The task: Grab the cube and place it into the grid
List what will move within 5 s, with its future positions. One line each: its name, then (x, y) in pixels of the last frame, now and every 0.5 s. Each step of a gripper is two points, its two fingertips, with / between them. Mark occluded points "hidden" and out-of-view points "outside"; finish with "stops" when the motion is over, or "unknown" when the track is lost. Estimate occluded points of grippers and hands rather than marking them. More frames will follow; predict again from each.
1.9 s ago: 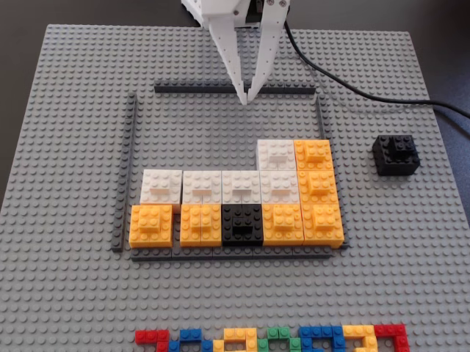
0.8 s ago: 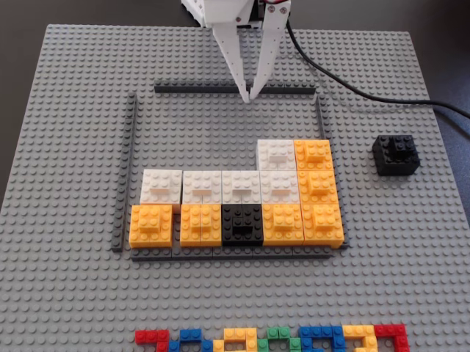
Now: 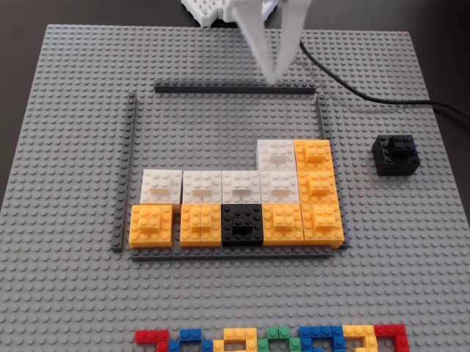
white robot gripper: (272, 83)/(278, 80) (313, 30)/(319, 27) (365, 35)/(371, 32) (386, 78)/(394, 74) (396, 112)/(438, 108) (391, 135)/(455, 130) (387, 146)/(449, 141) (386, 147)/(446, 142) (386, 147)/(444, 142) (386, 148)/(432, 142) (388, 149)/(413, 144)

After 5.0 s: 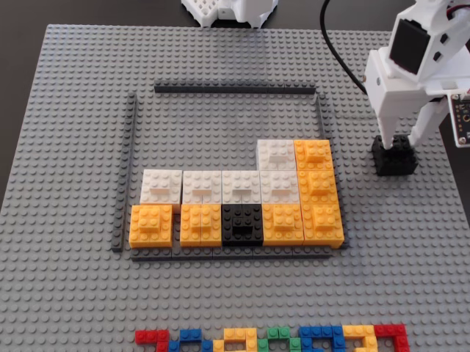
black Lego cube: (394, 155) (394, 151) (400, 104) (324, 88) (255, 103) (227, 124) (232, 138) (240, 150) (241, 154) stops
white robot gripper: (388, 149)/(413, 144) (387, 144)/(411, 140) (391, 93)/(418, 88) (313, 67)/(343, 64) (243, 87)/(271, 87) (215, 112)/(242, 113) (219, 127)/(246, 128) (228, 140)/(253, 141) (228, 147)/(254, 148) (228, 152)/(254, 153) (227, 153)/(253, 154)

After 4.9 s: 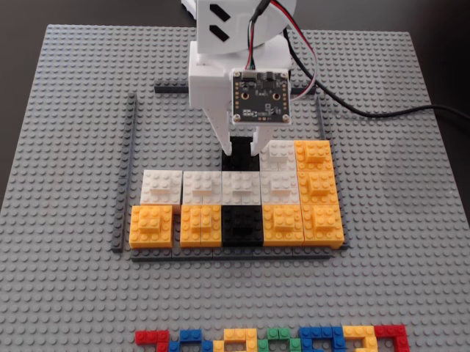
black Lego cube: (241, 157) (235, 155) (232, 153) (238, 152) (239, 155) stops
white robot gripper: (228, 155)/(254, 155) (222, 148)/(248, 150) (220, 147)/(245, 149) (226, 146)/(252, 148) (227, 150)/(252, 152) (228, 153)/(253, 155) (227, 154)/(263, 157) (226, 154)/(270, 158) (221, 151)/(266, 155) (216, 134)/(259, 139) (219, 129)/(259, 133)

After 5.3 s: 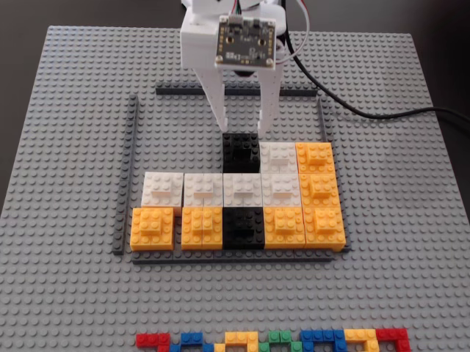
white robot gripper: (224, 132)/(261, 136) (228, 137)/(260, 139) (227, 140)/(252, 142) (226, 140)/(251, 142) (227, 141)/(252, 142) (229, 142)/(254, 143) (230, 146)/(255, 147) (231, 147)/(261, 148) (231, 147)/(266, 148) (231, 142)/(265, 143) outside

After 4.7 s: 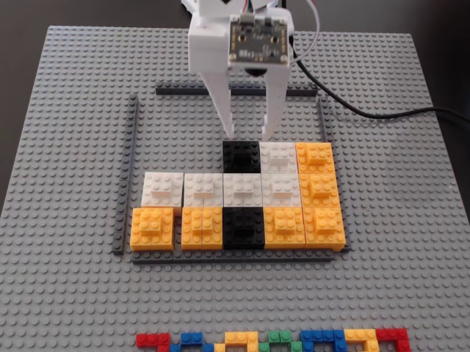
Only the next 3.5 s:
white robot gripper: (231, 137)/(265, 139) outside outside outside (227, 51)/(234, 48) (231, 103)/(237, 100) (249, 103)/(255, 100) (245, 103)/(250, 100)

